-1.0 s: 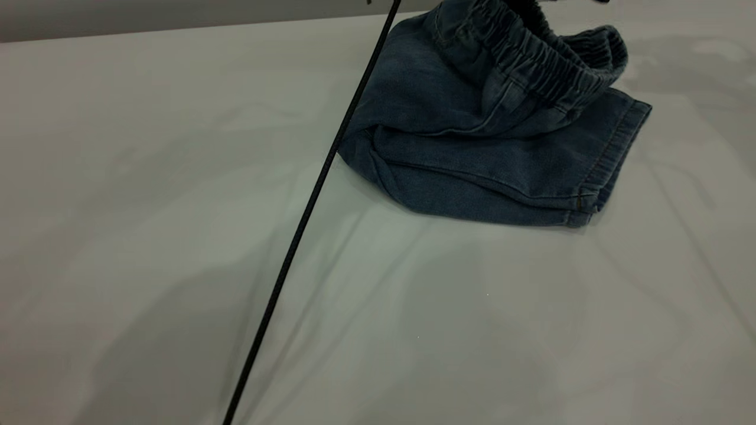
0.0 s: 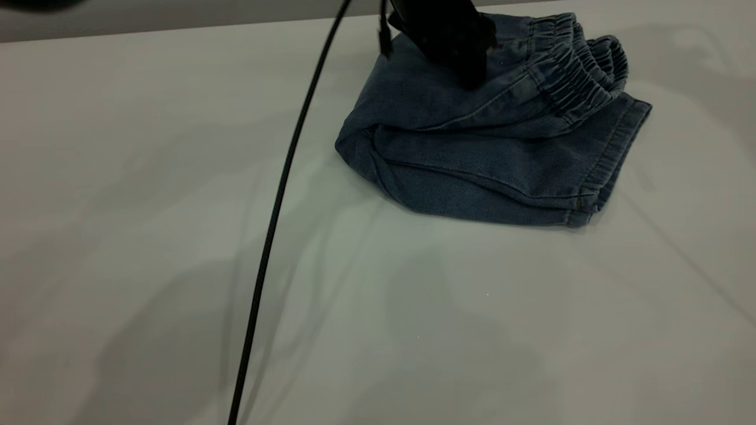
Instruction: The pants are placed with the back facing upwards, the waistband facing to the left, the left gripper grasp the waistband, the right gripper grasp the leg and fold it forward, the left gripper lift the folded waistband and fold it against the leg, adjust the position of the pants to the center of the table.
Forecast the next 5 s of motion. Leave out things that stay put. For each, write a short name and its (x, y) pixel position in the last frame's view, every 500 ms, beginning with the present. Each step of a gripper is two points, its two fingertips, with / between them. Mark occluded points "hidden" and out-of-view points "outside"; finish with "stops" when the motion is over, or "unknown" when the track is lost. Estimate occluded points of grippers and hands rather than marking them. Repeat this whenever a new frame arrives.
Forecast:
blue denim pants: (491, 126) (487, 136) (477, 151) stops
robot's left gripper: (453, 53)/(484, 73) (450, 98)/(484, 113) (426, 123)/(470, 128) (450, 63)/(487, 76) (451, 104)/(481, 123) outside outside outside outside outside outside

